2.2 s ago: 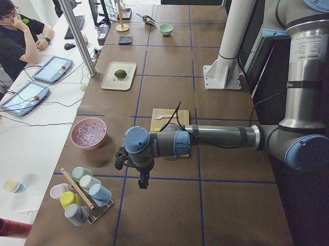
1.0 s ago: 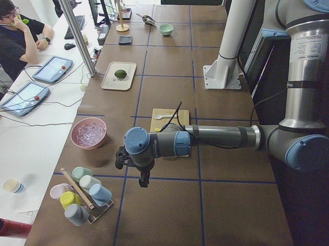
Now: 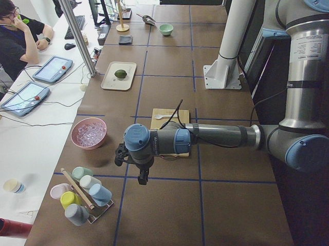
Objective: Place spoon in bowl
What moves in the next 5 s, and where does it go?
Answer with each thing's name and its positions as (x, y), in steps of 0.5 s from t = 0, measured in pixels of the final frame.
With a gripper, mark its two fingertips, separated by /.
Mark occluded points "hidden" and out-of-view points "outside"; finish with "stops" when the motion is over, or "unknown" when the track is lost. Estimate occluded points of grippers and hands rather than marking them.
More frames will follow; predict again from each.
green bowl: (166, 30) (166, 30) (166, 30) (166, 30) (165, 29) (163, 28) (162, 33) (162, 47) (163, 61) (164, 68) (165, 70)
robot's right gripper: (162, 5)/(161, 1) (163, 15)/(163, 12) (167, 22)/(167, 19) (168, 26)/(168, 23) (167, 27)/(167, 25) (167, 26)/(167, 26) (162, 27)/(162, 26) (162, 45)/(162, 45) (165, 59)/(166, 59) (168, 65)/(168, 65) (169, 66)/(169, 66)

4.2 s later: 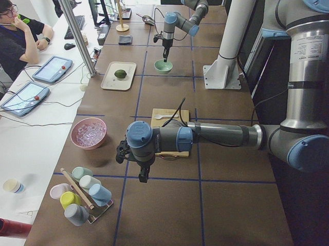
robot's left gripper: (146, 178)/(150, 159) (146, 178)/(150, 159) (147, 178)/(151, 159) (144, 171)/(149, 153) (149, 140)/(153, 123) (159, 118)/(160, 104) (166, 117)/(164, 106) (165, 120)/(164, 109) (166, 122)/(166, 112) stops
robot's right gripper: (166, 62)/(166, 62) (169, 66)/(169, 65) (169, 67)/(169, 65) (167, 66)/(168, 61) (160, 56)/(162, 50) (154, 41)/(154, 36) (152, 30)/(152, 25) (153, 27)/(152, 22) stops

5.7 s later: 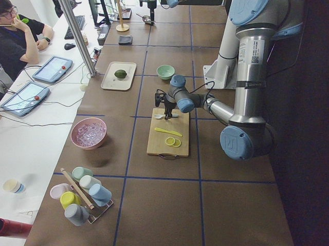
white plastic spoon: (166, 116) (168, 112) (170, 101) (171, 74) (170, 68) (169, 67) (170, 69) stops
robot's left gripper: (166, 120)/(166, 114) (166, 118)/(166, 116) (171, 107)/(171, 105) (170, 78)/(170, 76) (169, 67)/(168, 65) (170, 68)/(170, 67) (171, 69)/(170, 66) (170, 71)/(168, 62) (164, 78)/(164, 69) (149, 96)/(153, 86) (137, 131)/(143, 117)
robot's right gripper: (153, 25)/(153, 20) (154, 25)/(153, 20) (154, 25)/(153, 20) (157, 22)/(156, 17) (158, 15)/(157, 11) (158, 13)/(157, 9) (158, 13)/(157, 9) (159, 13)/(158, 9) (162, 9)/(161, 5) (165, 4)/(164, 1) (167, 2)/outside

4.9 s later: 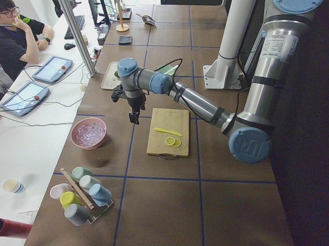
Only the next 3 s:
robot's left gripper: (138, 122)/(144, 109) (140, 158)/(146, 142) (151, 180)/(156, 162) (155, 185)/(159, 166) (153, 184)/(158, 166) stops

